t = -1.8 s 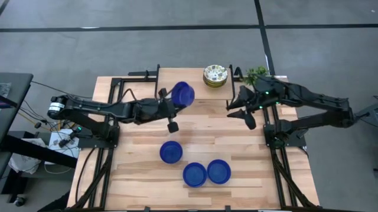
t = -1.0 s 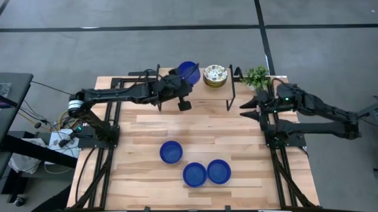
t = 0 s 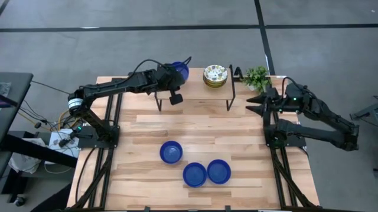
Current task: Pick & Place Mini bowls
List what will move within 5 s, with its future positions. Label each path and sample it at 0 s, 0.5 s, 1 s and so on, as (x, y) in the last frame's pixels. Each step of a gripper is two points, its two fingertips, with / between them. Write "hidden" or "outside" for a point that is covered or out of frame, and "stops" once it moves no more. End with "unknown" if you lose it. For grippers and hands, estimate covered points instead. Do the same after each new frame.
robot's left gripper: (183, 83)/(183, 83) (183, 87)/(183, 87) (183, 87)/(183, 87) (183, 87)/(183, 87) (183, 85)/(183, 86) (183, 84)/(184, 87) (185, 83)/(187, 90) (191, 104)/(192, 111) (189, 125)/(190, 131) (187, 144)/(188, 150) (184, 159)/(185, 165)

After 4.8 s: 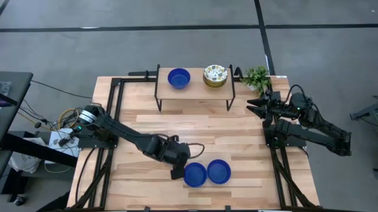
blue mini bowl: (171, 152) (171, 152) (171, 152) (171, 152) (171, 152) (171, 152) (169, 149) (176, 141) (184, 124) (181, 95) (176, 69)
robot's left gripper: (185, 155)/(186, 161) (179, 161)/(180, 167) (172, 161)/(173, 168) (171, 157)/(171, 168) (168, 156)/(168, 166) (169, 157)/(169, 165) (170, 163)/(170, 163) (177, 152)/(177, 152) (188, 142)/(188, 142) (188, 105)/(188, 105) (182, 73)/(182, 73)

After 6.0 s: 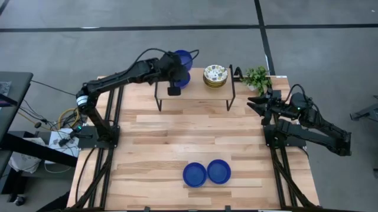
blue mini bowl: (181, 61) (179, 66) (179, 69) (179, 72) (179, 74) (179, 76) stops
robot's left gripper: (184, 74)/(184, 74) (180, 78)/(180, 79) (180, 81)/(180, 81) (179, 84)/(179, 84) (180, 85)/(180, 85) (180, 84)/(180, 85) (181, 80)/(180, 86) (184, 86)/(185, 94) (190, 112)/(190, 120) (186, 148)/(183, 156) (179, 170)/(175, 178)

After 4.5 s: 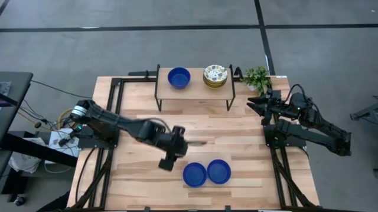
blue mini bowl: (195, 175) (195, 175) (195, 175) (195, 175) (194, 173) (191, 169) (193, 166) (193, 145) (191, 118) (185, 85) (179, 68)
robot's left gripper: (186, 148)/(183, 156) (179, 170)/(175, 178) (184, 176)/(180, 183) (188, 178)/(183, 184) (190, 177)/(186, 182) (187, 181)/(187, 182) (189, 179)/(189, 179) (195, 159)/(195, 159) (196, 132)/(196, 133) (193, 95)/(193, 96) (187, 74)/(187, 74)

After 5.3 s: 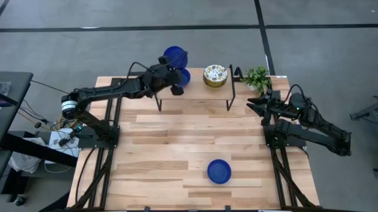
blue mini bowl: (175, 58) (177, 65) (179, 71) (180, 73) (179, 73) (179, 76) stops
robot's left gripper: (184, 68)/(184, 68) (184, 77)/(184, 77) (185, 82)/(185, 83) (185, 83)/(185, 84) (185, 83)/(185, 84) (184, 79)/(185, 84) (185, 75)/(187, 83) (193, 92)/(195, 99) (196, 106)/(198, 114) (197, 121)/(196, 128) (183, 125)/(181, 132)
robot's right gripper: (246, 104)/(247, 100) (246, 103)/(247, 100) (246, 103)/(247, 99) (246, 101)/(247, 97) (247, 100)/(248, 96) (247, 100)/(248, 96) (247, 100)/(248, 96) (247, 100)/(248, 96) (247, 99)/(248, 97) (247, 103)/(247, 100) (251, 112)/(248, 108)

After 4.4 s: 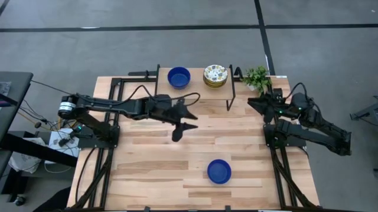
blue mini bowl: (219, 171) (219, 171) (219, 171) (219, 171) (219, 171) (219, 171) (219, 171) (219, 171) (218, 169) (218, 166) (214, 165)
robot's left gripper: (198, 118)/(198, 126) (187, 126)/(185, 133) (172, 125)/(171, 131) (166, 126)/(164, 132) stops
robot's right gripper: (247, 102)/(247, 99) (249, 110)/(248, 107) (237, 124)/(235, 120) (229, 142)/(228, 138) (225, 167)/(224, 163) (229, 190)/(225, 185) (227, 185)/(224, 181) (231, 182)/(227, 178) (228, 177)/(225, 173) (224, 178)/(221, 173) (221, 177)/(219, 174)

